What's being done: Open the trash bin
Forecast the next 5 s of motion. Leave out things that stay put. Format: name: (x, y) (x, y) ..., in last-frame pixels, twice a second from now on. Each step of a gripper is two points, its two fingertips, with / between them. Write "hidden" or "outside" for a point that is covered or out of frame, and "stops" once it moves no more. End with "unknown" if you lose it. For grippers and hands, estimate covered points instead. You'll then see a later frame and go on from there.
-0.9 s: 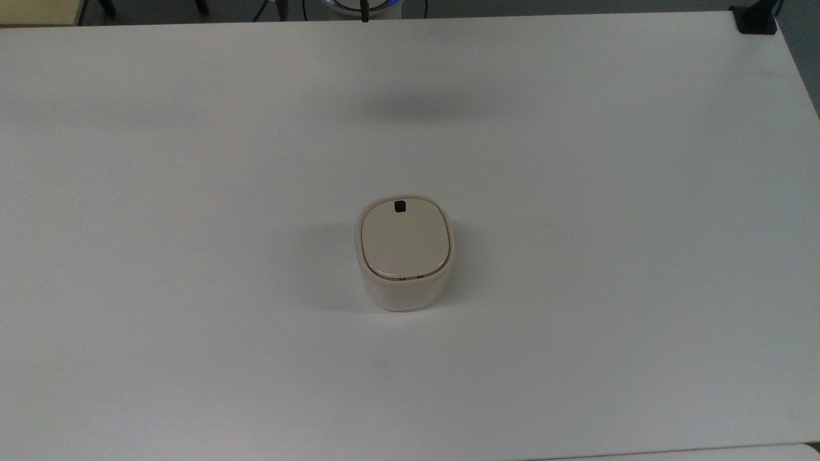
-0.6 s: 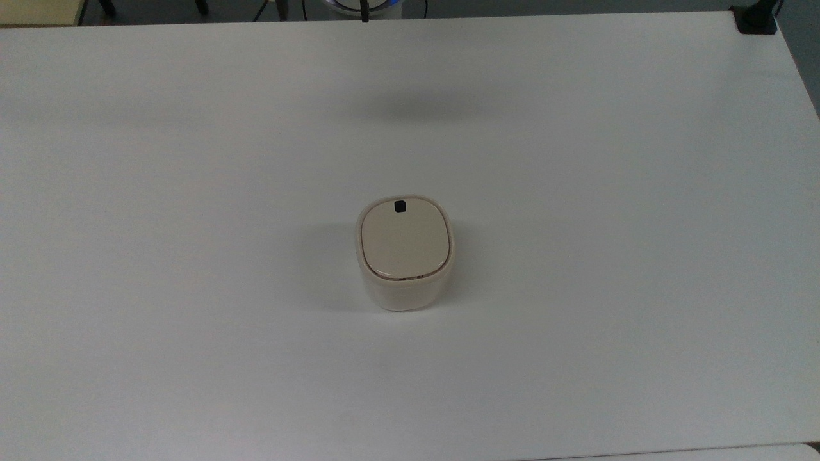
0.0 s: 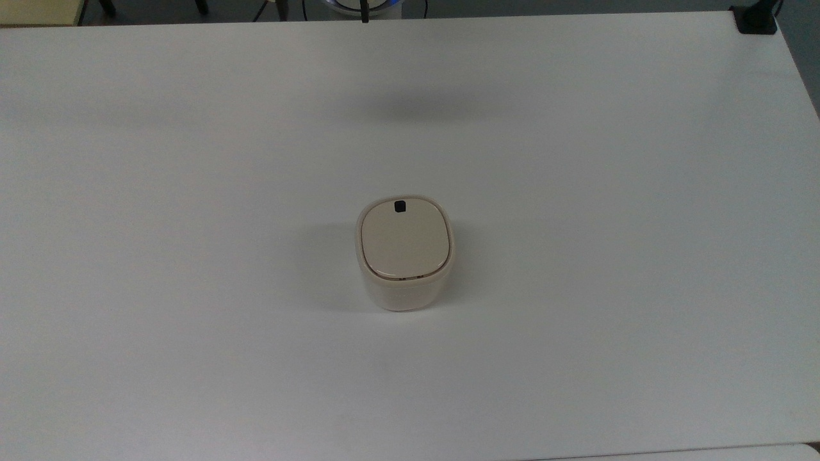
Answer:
gripper: (289, 23)/(362, 24) (289, 23)/(361, 24) (288, 33)/(361, 34) (300, 68)/(368, 73) (356, 122)/(390, 132) (410, 178)/(410, 178) (420, 211)/(420, 211) (418, 229)/(418, 229) stops

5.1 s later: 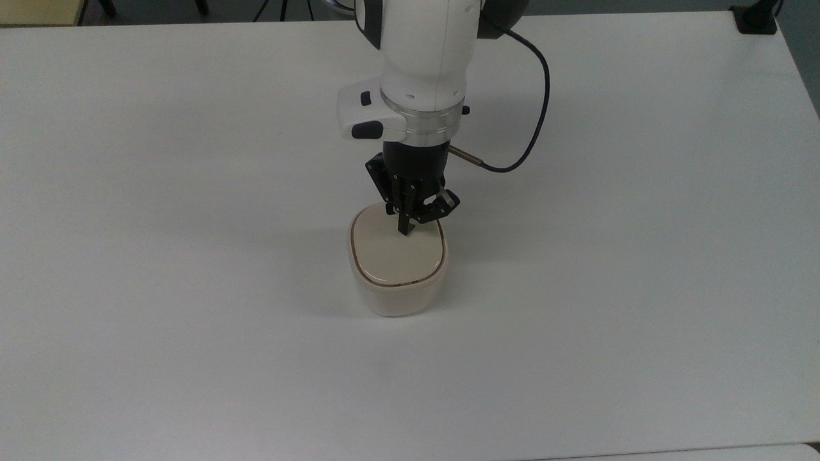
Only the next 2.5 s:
gripper: (408, 231)/(408, 231) (347, 160)/(351, 162) (307, 83)/(346, 96) (288, 46)/(362, 54) (271, 44)/(345, 38) (272, 28)/(344, 21)

